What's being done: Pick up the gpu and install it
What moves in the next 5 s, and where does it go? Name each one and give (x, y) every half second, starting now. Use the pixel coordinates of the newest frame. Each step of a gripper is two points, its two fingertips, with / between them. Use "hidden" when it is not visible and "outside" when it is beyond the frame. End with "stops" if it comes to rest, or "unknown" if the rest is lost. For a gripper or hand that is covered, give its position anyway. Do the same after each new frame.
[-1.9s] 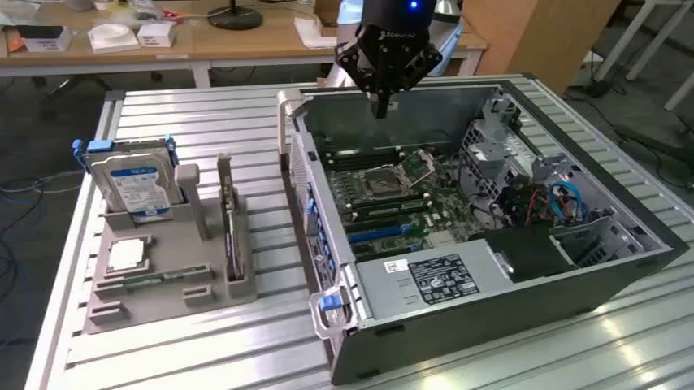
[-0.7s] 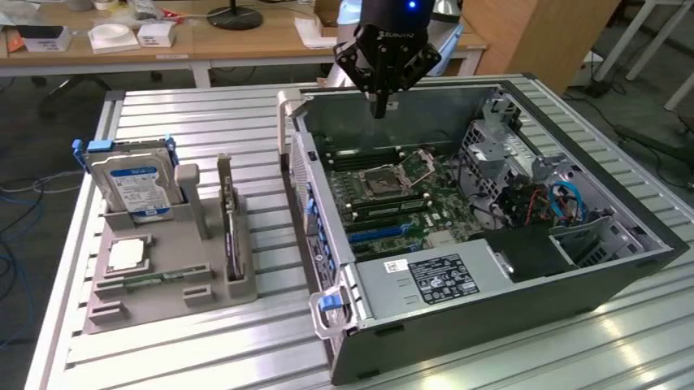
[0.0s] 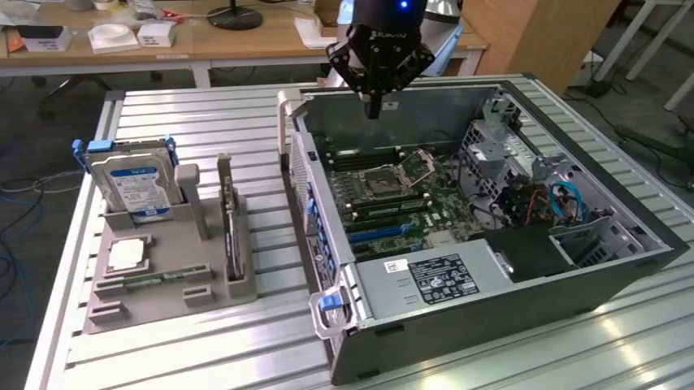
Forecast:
gripper: (370, 117)/(370, 117) (365, 118)/(365, 118) (361, 118)/(361, 118) (358, 118)/(358, 118) (355, 119)/(354, 119) (351, 119)/(351, 119) (347, 119)/(347, 119) (344, 119)/(344, 119) (342, 120)/(342, 120) (339, 120)/(339, 120) (336, 120)/(336, 120)

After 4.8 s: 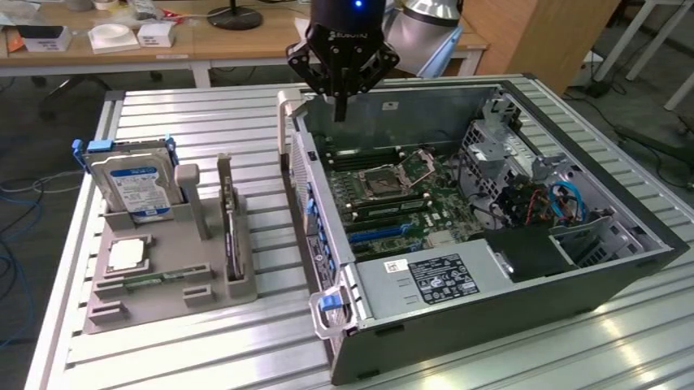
gripper: (338, 120)/(337, 120) (335, 120)/(334, 120) (332, 121)/(332, 121) (329, 121)/(329, 121) (326, 121)/(326, 121) (324, 121)/(324, 121) (321, 122)/(321, 122) (319, 122)/(318, 122) (316, 122)/(316, 122) (313, 122)/(313, 122) (310, 123)/(310, 123)

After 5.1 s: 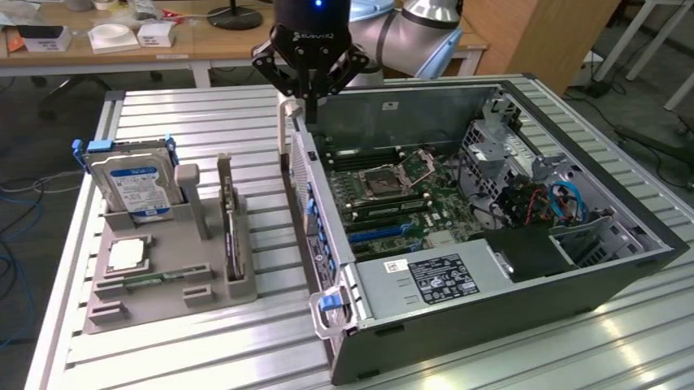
gripper: (310, 123)/(309, 123) (307, 123)/(306, 123) (304, 123)/(304, 123) (301, 123)/(301, 123) (298, 124)/(298, 124) (295, 124)/(294, 124) (292, 124)/(291, 124) (288, 125)/(288, 125) (284, 125)/(284, 125) (279, 125)/(278, 125) (273, 126)/(273, 126)

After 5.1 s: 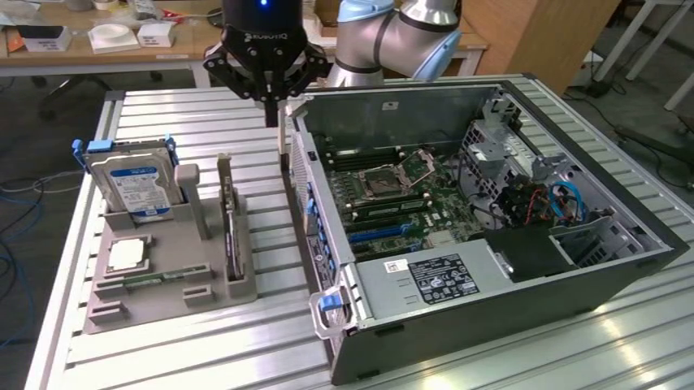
gripper: (272, 126)/(272, 126) (268, 127)/(267, 127) (264, 127)/(263, 127) (260, 127)/(260, 127) (256, 128)/(256, 128) (253, 128)/(253, 128) (250, 128)/(250, 128) (246, 129)/(246, 129) (241, 129)/(241, 129) (237, 130)/(237, 130) (232, 130)/(232, 130)

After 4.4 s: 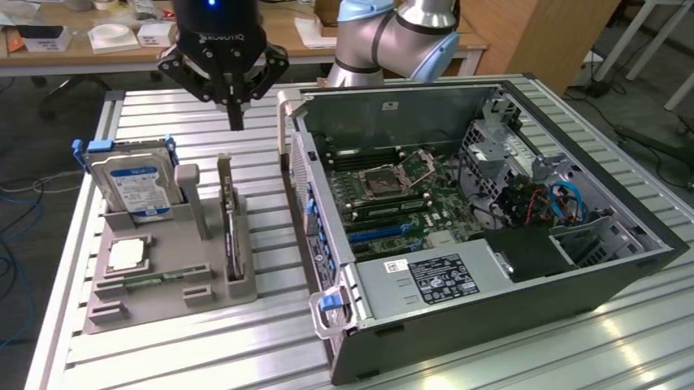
gripper: (238, 130)/(238, 130) (233, 130)/(233, 130) (226, 131)/(226, 131) (220, 131)/(220, 131) (213, 132)/(213, 132) (207, 133)/(207, 133) (206, 133)/(206, 133) (206, 133)/(206, 133) (207, 133)/(206, 133) (215, 133)/(198, 134) (223, 131)/(189, 133)

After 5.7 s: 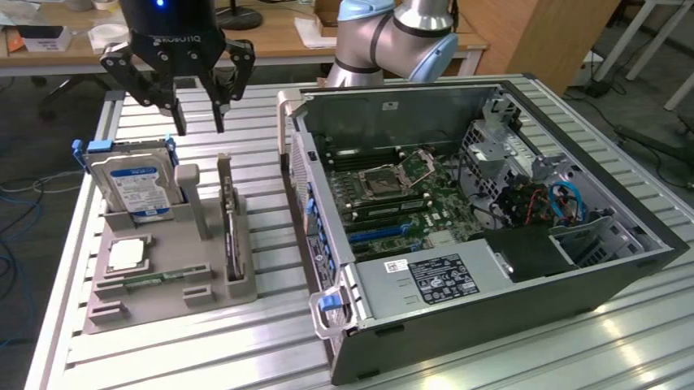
gripper: (220, 132)/(186, 135) (219, 133)/(185, 136) (219, 137)/(185, 141) (220, 142)/(185, 146) (220, 144)/(185, 148) (221, 145)/(186, 149) (221, 147)/(186, 151) (221, 148)/(187, 152) stops

